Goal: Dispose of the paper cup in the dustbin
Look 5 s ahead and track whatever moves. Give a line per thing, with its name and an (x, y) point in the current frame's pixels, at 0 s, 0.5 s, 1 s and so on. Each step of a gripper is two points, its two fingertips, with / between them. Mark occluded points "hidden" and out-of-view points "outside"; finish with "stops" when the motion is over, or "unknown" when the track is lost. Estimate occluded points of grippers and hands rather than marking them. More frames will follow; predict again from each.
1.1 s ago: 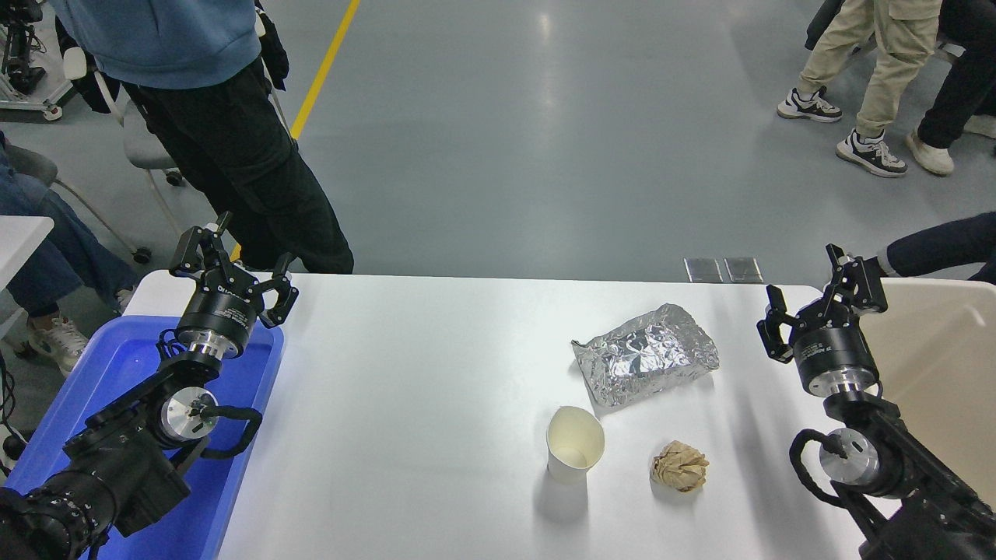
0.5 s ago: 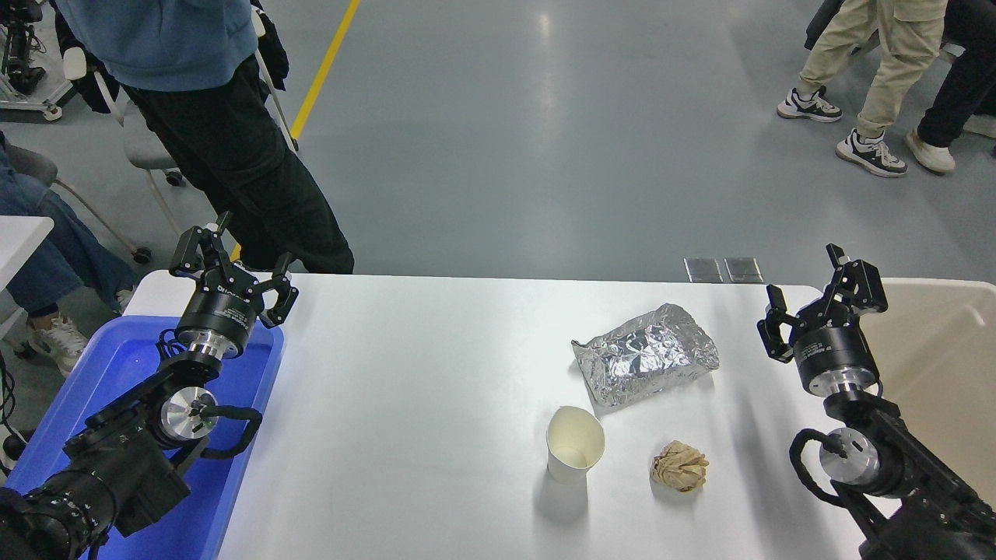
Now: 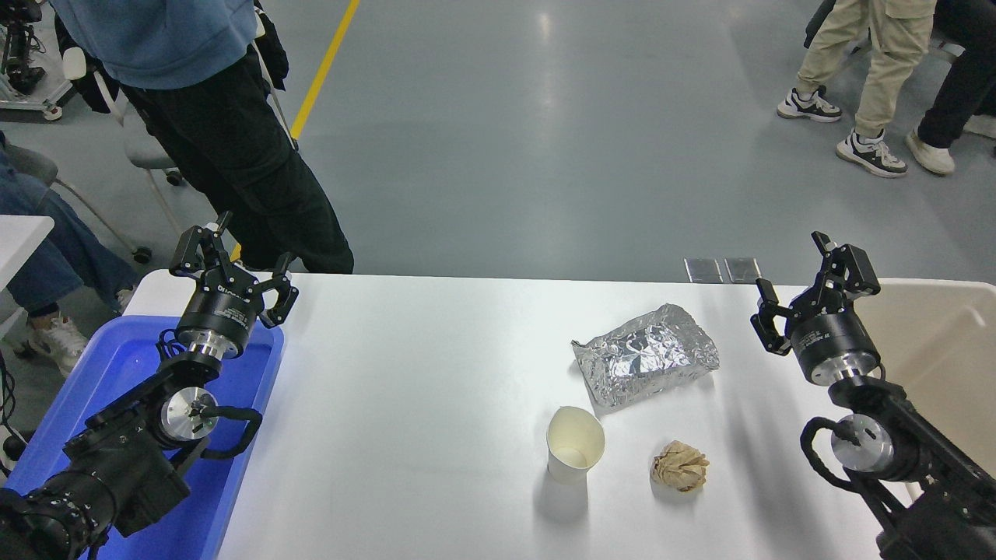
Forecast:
white paper cup: (574, 443) (574, 443) (574, 443) (574, 443) (574, 443) (574, 443) (574, 443) (580, 443) (579, 414) (587, 346) (635, 294)
right gripper: (761, 282)/(815, 235) (741, 283)/(769, 225) (706, 308)/(698, 265) (628, 357)/(620, 347) (610, 420)/(599, 407) (592, 439)/(580, 424) (586, 443)/(571, 427) (593, 431)/(583, 422) (593, 397)/(585, 390) (601, 327)/(593, 320) (653, 277)/(645, 268)

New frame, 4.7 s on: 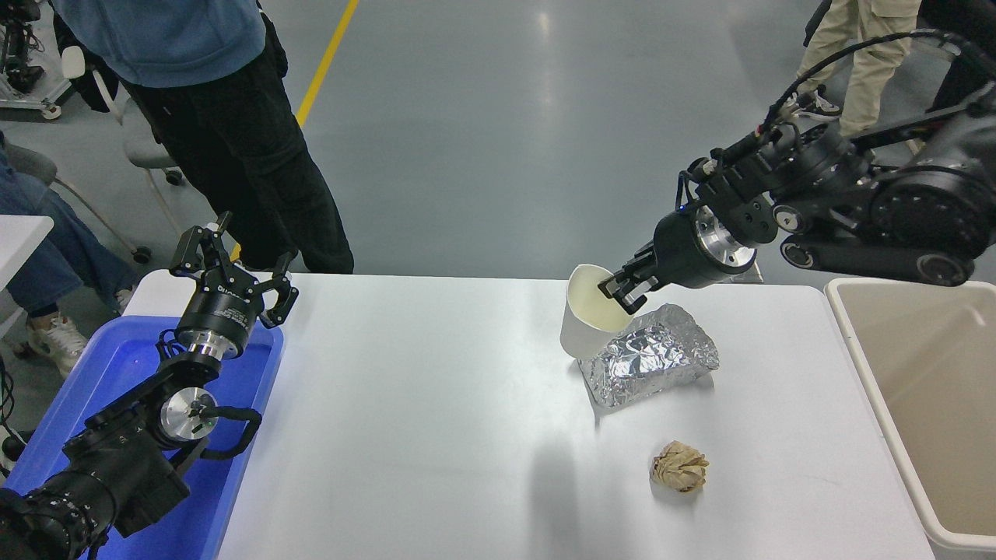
white paper cup: (593, 313) (665, 282) (756, 260) (879, 273) (947, 315) (977, 350) (984, 366) (986, 388) (963, 406) hidden hidden
right gripper: (607, 292)/(599, 285) (684, 266)/(677, 257) (779, 249)/(773, 240) (909, 272)/(907, 261) outside outside outside outside outside outside outside

